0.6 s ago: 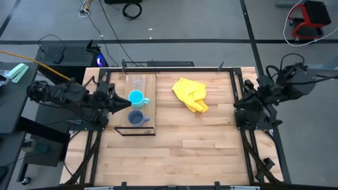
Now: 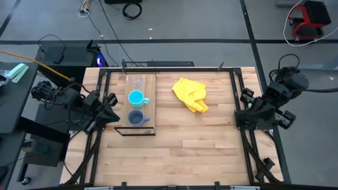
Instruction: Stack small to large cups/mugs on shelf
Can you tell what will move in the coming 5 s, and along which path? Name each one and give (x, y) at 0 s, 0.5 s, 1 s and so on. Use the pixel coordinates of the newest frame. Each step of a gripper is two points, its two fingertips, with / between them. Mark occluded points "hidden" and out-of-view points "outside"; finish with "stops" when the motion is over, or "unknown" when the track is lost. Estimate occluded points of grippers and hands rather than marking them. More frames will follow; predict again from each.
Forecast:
robot's left gripper: (119, 119)/(118, 120) (96, 111)/(94, 113) (84, 104)/(83, 105) (84, 104)/(82, 105) (96, 116)/(95, 117) (105, 121)/(104, 123) (107, 124)/(106, 125) (126, 120)/(126, 121) (130, 118)/(130, 120) stops
robot's right gripper: (251, 117)/(250, 116) (269, 88)/(268, 88) (274, 78)/(273, 78) (272, 76)/(271, 76) (255, 96)/(254, 96) (246, 112)/(245, 112) (241, 118)/(241, 118) (217, 111)/(217, 111) (211, 106)/(211, 105) (208, 109)/(208, 109) (207, 110)/(207, 110)

